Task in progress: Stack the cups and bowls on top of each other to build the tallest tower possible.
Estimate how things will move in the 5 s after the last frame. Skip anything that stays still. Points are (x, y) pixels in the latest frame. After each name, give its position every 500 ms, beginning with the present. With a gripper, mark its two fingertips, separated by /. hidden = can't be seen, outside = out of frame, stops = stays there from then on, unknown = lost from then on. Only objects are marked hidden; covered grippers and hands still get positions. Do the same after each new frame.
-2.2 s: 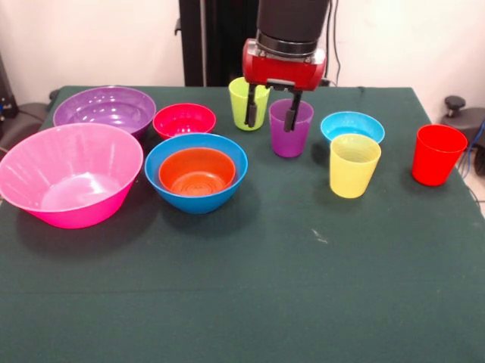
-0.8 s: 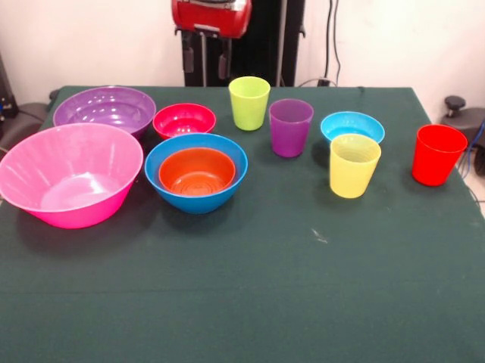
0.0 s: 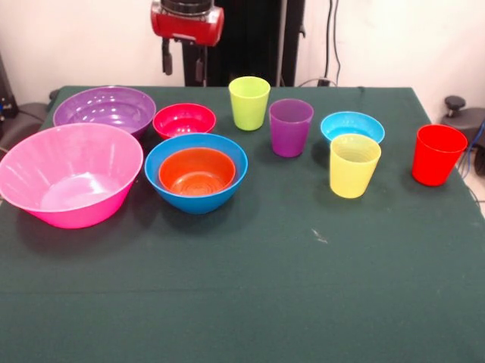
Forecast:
gripper: (200, 80)/(176, 76) (223, 102)/(200, 100) (240, 111)/(217, 110) (242, 113)/(219, 111) (241, 113)/(218, 112) (212, 93)/(188, 91) (178, 89)/(154, 86) (182, 106)/(159, 103) (182, 113)/(160, 111) (173, 110)/(151, 107) (164, 110)/(141, 106)

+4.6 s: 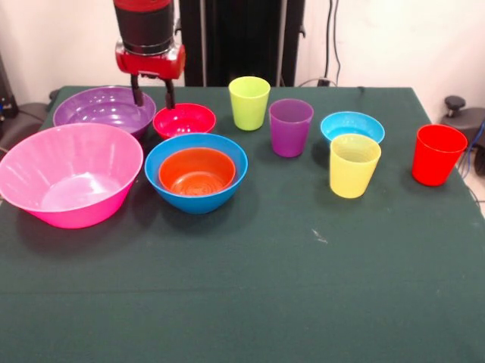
small red bowl: (184, 124) (184, 124) (184, 124) (184, 124) (181, 125) (175, 125) (168, 125) stops
gripper: (171, 109)/(148, 106) (163, 112)/(140, 109) (160, 128)/(137, 125) (164, 132)/(142, 129) (160, 129)/(138, 125) (152, 125)/(131, 121) (142, 119)/(120, 114) (143, 110)/(121, 105) (151, 110)/(129, 106) stops

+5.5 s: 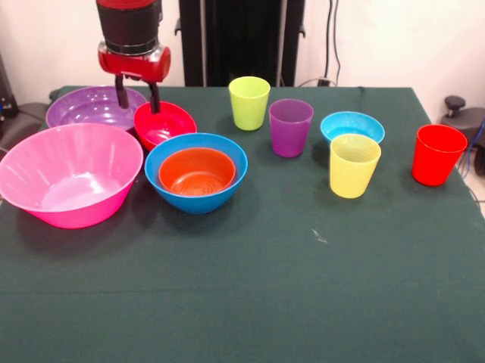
small red bowl: (165, 126) (165, 126) (167, 126) (174, 127) (176, 128) (177, 128) (181, 126) stops
gripper: (153, 114)/(131, 109) (141, 122)/(118, 117) (133, 131)/(111, 125) (138, 133)/(117, 128) (137, 132)/(116, 127) (141, 133)/(121, 127) (148, 141)/(128, 136) (147, 142)/(128, 136) (147, 142)/(128, 136) (144, 141)/(128, 137) (138, 139)/(132, 137)

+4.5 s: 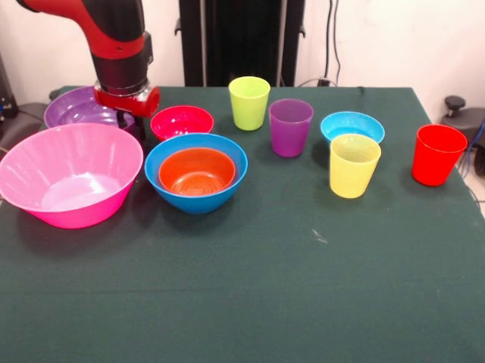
purple bowl: (95, 116) (94, 116) (92, 116) (81, 106) (81, 79) (120, 67) (171, 65) (207, 77) (213, 95) (208, 113) (204, 127)
gripper: (144, 141)/(128, 137) (138, 139)/(132, 137) (137, 138)/(131, 137) (119, 109)/(119, 109) (120, 81)/(120, 81) (155, 64)/(155, 64) (220, 64)/(220, 64) (262, 76)/(262, 76) (261, 96)/(261, 96) (257, 115)/(257, 115) (253, 129)/(253, 129)

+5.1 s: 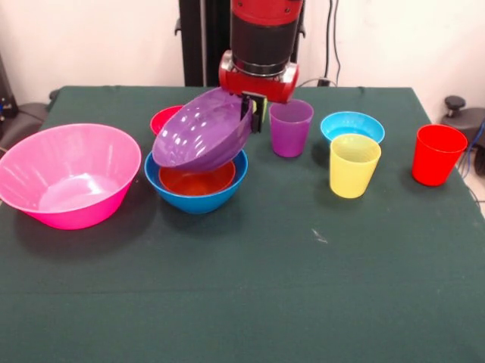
purple bowl: (203, 130) (193, 139) (192, 140) (197, 146) (200, 149) (197, 150) (190, 152) (186, 154) (186, 153) (188, 149) (189, 147)
gripper: (252, 132)/(252, 132) (242, 140)/(242, 140) (241, 143)/(241, 143) (254, 148)/(229, 142) (255, 149)/(230, 142) (253, 149)/(227, 143) (244, 171)/(219, 164) (239, 181)/(214, 174) (238, 175)/(213, 169) (237, 154)/(211, 147) (237, 150)/(210, 143)

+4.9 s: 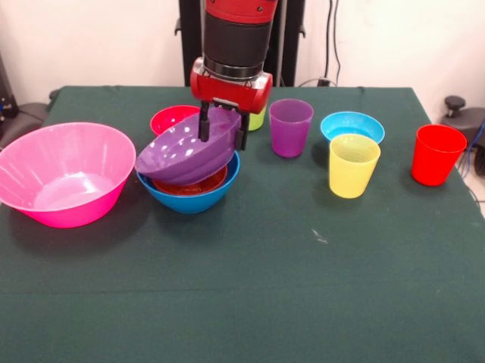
purple bowl: (189, 147) (188, 150) (187, 153) (183, 156) (182, 159) (181, 161) (182, 162) (184, 162) (186, 163) stops
gripper: (236, 149)/(210, 142) (238, 155)/(213, 148) (236, 177)/(212, 170) (234, 181)/(210, 174) (234, 183)/(209, 177) (235, 185)/(210, 179) (235, 185)/(210, 179) (238, 184)/(213, 179) (241, 184)/(216, 179) (242, 181)/(217, 176) (253, 166)/(227, 161)

